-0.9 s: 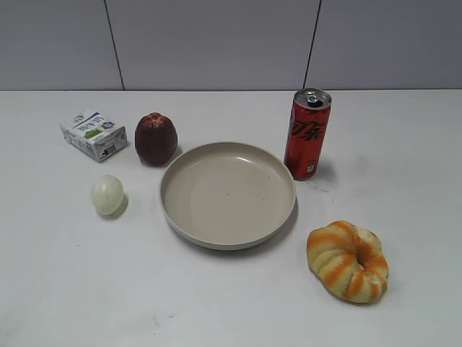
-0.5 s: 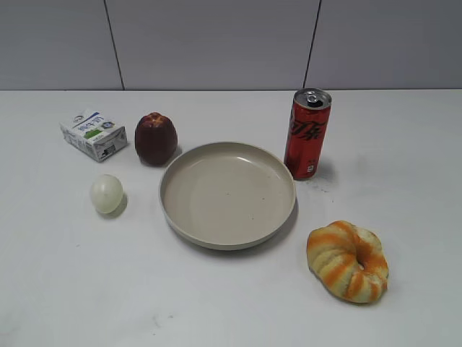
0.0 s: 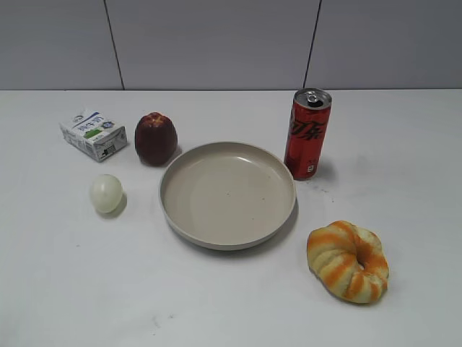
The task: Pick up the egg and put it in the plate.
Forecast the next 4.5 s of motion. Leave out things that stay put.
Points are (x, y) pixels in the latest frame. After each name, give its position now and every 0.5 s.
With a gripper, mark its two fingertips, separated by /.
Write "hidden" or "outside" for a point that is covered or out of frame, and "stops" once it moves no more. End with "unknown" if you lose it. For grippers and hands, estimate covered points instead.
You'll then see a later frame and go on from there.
pale white egg: (107, 194) (107, 194) (108, 191) (114, 180) (120, 168) hidden (222, 215) (233, 215) stops
robot's left gripper: outside outside (69, 147)/(106, 157) (87, 185)/(121, 193) (101, 183)/(127, 191) (200, 168)/(223, 185) (205, 205)/(239, 230) (88, 157)/(126, 173) outside outside

